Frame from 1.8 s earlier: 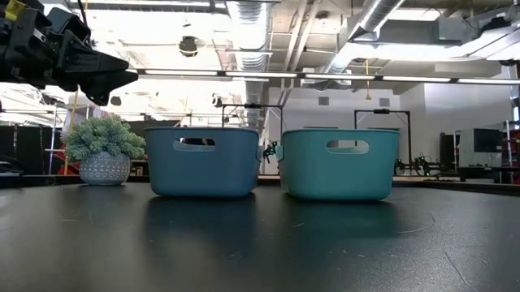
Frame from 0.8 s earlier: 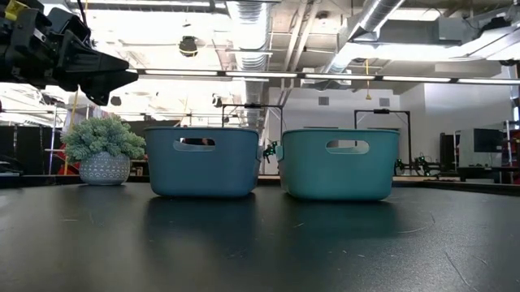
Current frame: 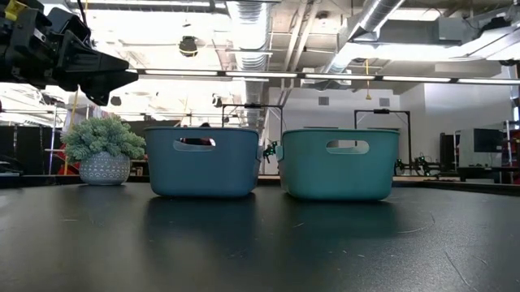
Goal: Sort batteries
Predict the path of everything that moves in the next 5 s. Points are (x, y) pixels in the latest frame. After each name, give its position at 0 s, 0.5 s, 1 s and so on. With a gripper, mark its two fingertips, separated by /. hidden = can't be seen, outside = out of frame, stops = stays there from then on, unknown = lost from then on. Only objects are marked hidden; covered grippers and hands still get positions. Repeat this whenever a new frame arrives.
robot's right gripper: outside outside outside outside outside outside (448, 18)/(451, 23) (297, 77)/(300, 79) (303, 144)/(308, 145) (305, 153)/(317, 153) (310, 137)/(334, 139)

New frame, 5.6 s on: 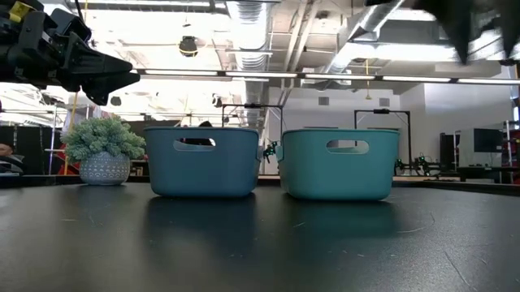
robot's right gripper: (457, 72)/(499, 65) outside outside outside outside outside outside outside outside outside outside

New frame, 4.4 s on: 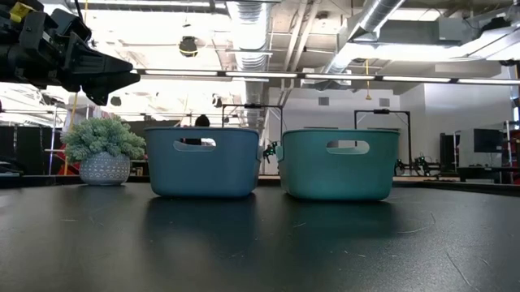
dark cylindrical battery: hidden hidden hidden hidden hidden hidden (417, 64) (318, 61) hidden hidden hidden
robot's right gripper: outside outside outside outside outside outside (369, 25)/(388, 54) (291, 35)/(307, 59) (296, 106)/(320, 116) (306, 161)/(335, 162) (298, 166)/(326, 168)

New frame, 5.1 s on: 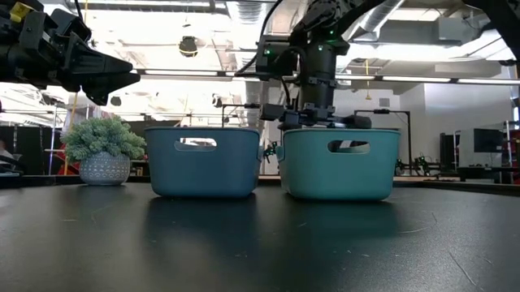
robot's right gripper: (296, 168)/(324, 171) (297, 169)/(325, 172) (296, 169)/(327, 172) (294, 168)/(326, 172) (301, 170)/(332, 172) (301, 170)/(338, 172) (296, 170)/(341, 172) (314, 115)/(353, 125) (502, 117)/(505, 116) outside outside

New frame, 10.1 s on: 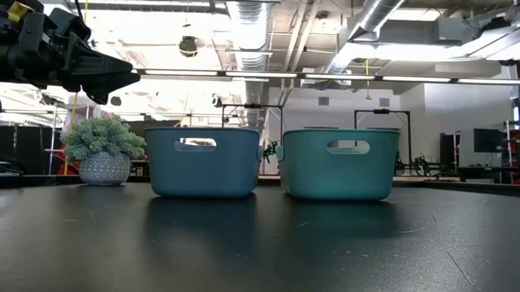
teal plastic basket: (338, 164) (338, 164) (338, 164) (338, 164) (338, 164) (338, 164) (338, 164) (338, 164) (340, 164) (342, 164) (379, 161)
dark cylindrical battery: hidden hidden hidden (405, 44) (314, 61) hidden hidden hidden hidden hidden hidden
robot's right gripper: outside outside outside (448, 48)/(461, 82) (290, 34)/(303, 59) (303, 114)/(322, 120) (325, 165)/(344, 162) (321, 163)/(342, 161) (314, 164)/(345, 161) (313, 147)/(340, 147) (424, 131)/(425, 119)

